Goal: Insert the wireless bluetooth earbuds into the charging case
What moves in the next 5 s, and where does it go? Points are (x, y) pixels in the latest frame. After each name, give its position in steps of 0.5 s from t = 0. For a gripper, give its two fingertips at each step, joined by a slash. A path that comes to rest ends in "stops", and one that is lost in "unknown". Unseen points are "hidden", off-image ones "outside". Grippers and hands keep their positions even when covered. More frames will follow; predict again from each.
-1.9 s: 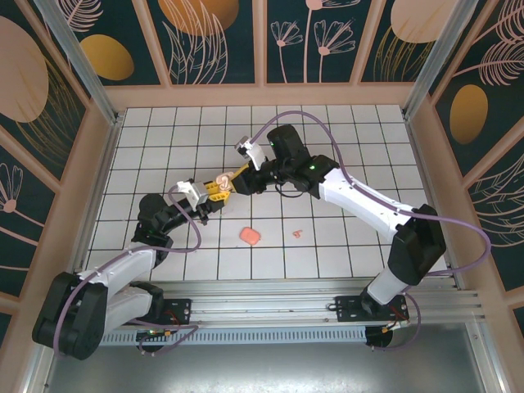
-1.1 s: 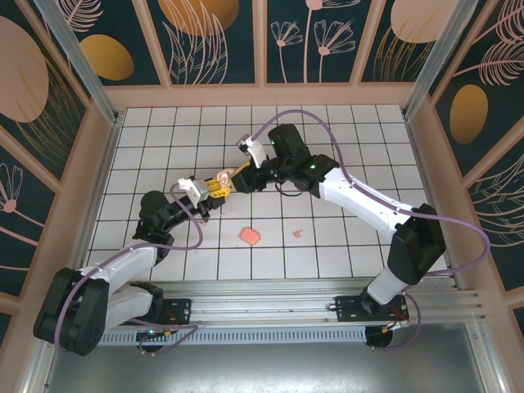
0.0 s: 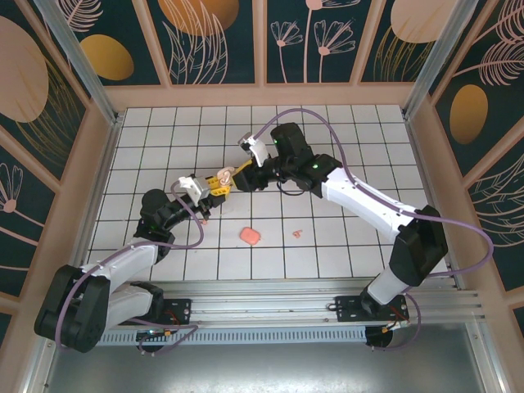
robot's right gripper: (232, 180)/(238, 173) (232, 178)/(239, 171) (228, 173)/(234, 165) (227, 175)/(233, 168) (226, 175)/(232, 168) (227, 175)/(231, 170) (226, 174)/(229, 171) (225, 177)/(228, 174) (228, 175)/(232, 169) (235, 174)/(241, 162) (232, 188)/(233, 173)

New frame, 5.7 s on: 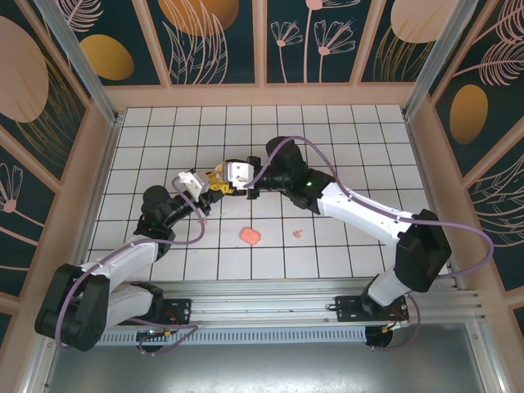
robot's right gripper: (220, 185)/(220, 171) (217, 183)/(217, 170) (216, 177)/(216, 169) (216, 176)/(216, 172) (221, 176)/(222, 172) (226, 171)/(227, 168) (225, 161)/(226, 157) (219, 164)/(219, 161) (215, 162)/(217, 159) stops

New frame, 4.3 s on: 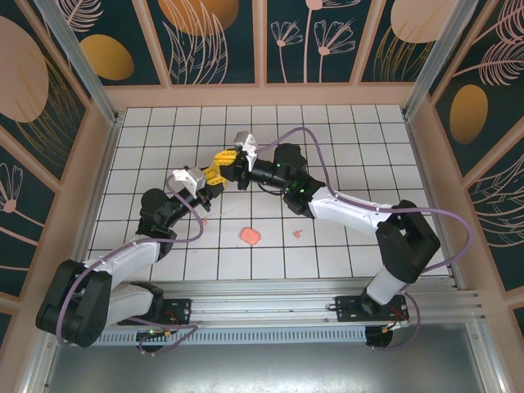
robot's right gripper: (214, 161)/(216, 159) (214, 162)/(216, 159) (215, 166)/(217, 164) (217, 162)/(219, 160) (215, 155)/(217, 152) (213, 156)/(215, 154) (212, 156)/(214, 153) (209, 158)/(211, 156) (209, 158)/(213, 155) (205, 161)/(214, 156) (202, 161)/(214, 153)

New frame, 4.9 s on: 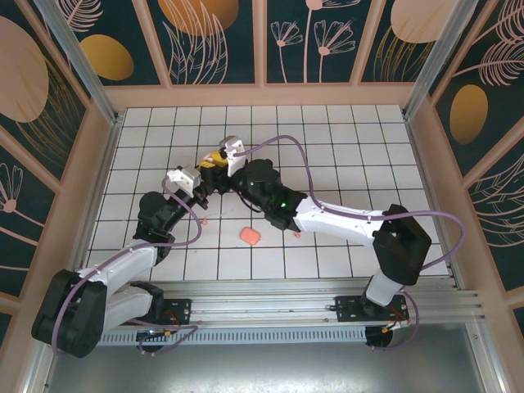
light pink open charging case: (212, 162) (215, 164) (220, 168) (222, 171) stops
robot's left gripper: (213, 167)/(217, 170) (215, 169)/(219, 172) (221, 174)/(224, 177) (224, 177)/(227, 181) stops
robot's right gripper: (202, 162)/(213, 155) (206, 157)/(218, 148) (224, 147)/(240, 136) (224, 157)/(238, 146) (223, 163)/(237, 151) (224, 165)/(237, 153) (226, 166)/(240, 154) (233, 169)/(245, 158) (233, 156)/(241, 152) (226, 165)/(234, 163) (223, 167)/(231, 166)

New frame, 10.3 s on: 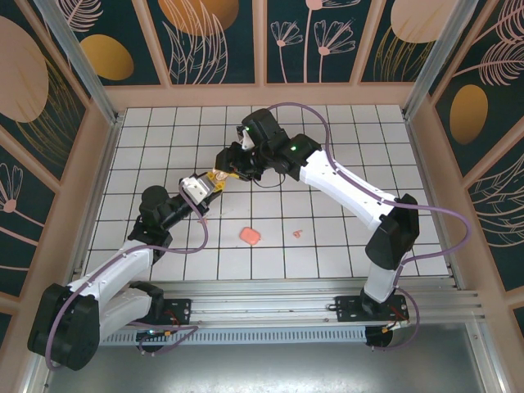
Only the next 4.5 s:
robot's right gripper: (218, 167)/(226, 171) (219, 168)/(224, 170) (218, 168)/(223, 170) (214, 166)/(221, 169) (212, 166)/(222, 169) (218, 160)/(226, 163) (218, 162)/(222, 163) (215, 166)/(218, 166) (216, 168)/(221, 170) (219, 158)/(224, 158)

